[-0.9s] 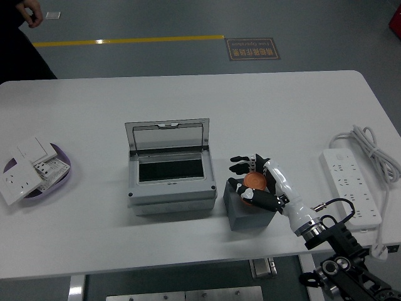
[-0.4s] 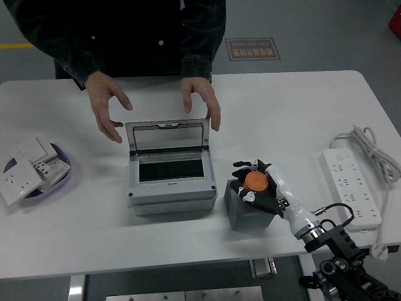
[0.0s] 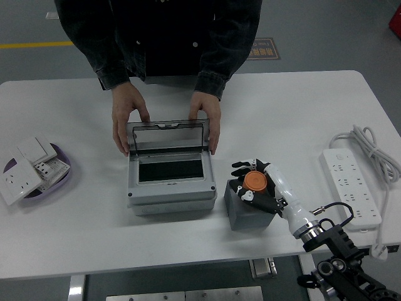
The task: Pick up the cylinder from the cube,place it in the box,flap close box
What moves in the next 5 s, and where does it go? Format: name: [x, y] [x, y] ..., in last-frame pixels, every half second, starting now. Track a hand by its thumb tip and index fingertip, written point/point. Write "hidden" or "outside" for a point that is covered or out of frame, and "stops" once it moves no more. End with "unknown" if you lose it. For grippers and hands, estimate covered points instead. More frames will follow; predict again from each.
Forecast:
orange cylinder: [253, 189] [251, 183] [224, 165] [168, 163] [170, 167] [171, 171] [157, 174] [152, 177] [154, 178] [156, 177] [159, 176]
transparent box lid: [169, 135] [169, 135] [168, 135] [168, 135] [168, 135] [169, 135] [168, 136] [168, 140] [168, 140] [169, 150] [172, 166]
white and black robot hand: [229, 182]/[232, 166] [236, 179]/[229, 169] [204, 169]/[195, 157] [148, 174]/[140, 153] [153, 177]/[144, 154] [149, 183]/[145, 158] [116, 183]/[114, 151] [128, 129]/[130, 103] [148, 134]/[150, 111] [158, 161]/[158, 135] [161, 182]/[159, 162]
human hand on the left: [148, 124]/[127, 155] [148, 124]/[127, 156] [152, 124]/[128, 157] [153, 124]/[128, 157] [153, 124]/[128, 157] [153, 124]/[128, 157] [153, 124]/[128, 157] [152, 123]/[128, 157] [153, 122]/[128, 157] [153, 124]/[128, 155] [137, 115]/[120, 147]
human hand on the right: [192, 122]/[212, 154] [191, 122]/[212, 151] [193, 122]/[212, 149] [192, 122]/[212, 150] [192, 122]/[212, 151] [192, 122]/[212, 152] [192, 122]/[212, 151] [192, 122]/[212, 151] [192, 123]/[212, 151] [192, 125]/[216, 148] [194, 124]/[216, 144]

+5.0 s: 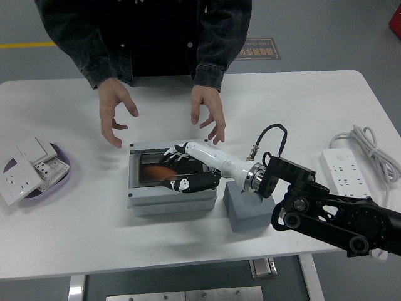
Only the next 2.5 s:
white and black robot hand: [161, 182]/[159, 162] [176, 155]/[173, 139] [234, 117]/[233, 105] [317, 115]/[310, 88] [343, 109]/[338, 82] [354, 107]/[351, 77]
human hand on the right: [194, 124]/[216, 144] [41, 65]/[46, 78] outside outside outside outside

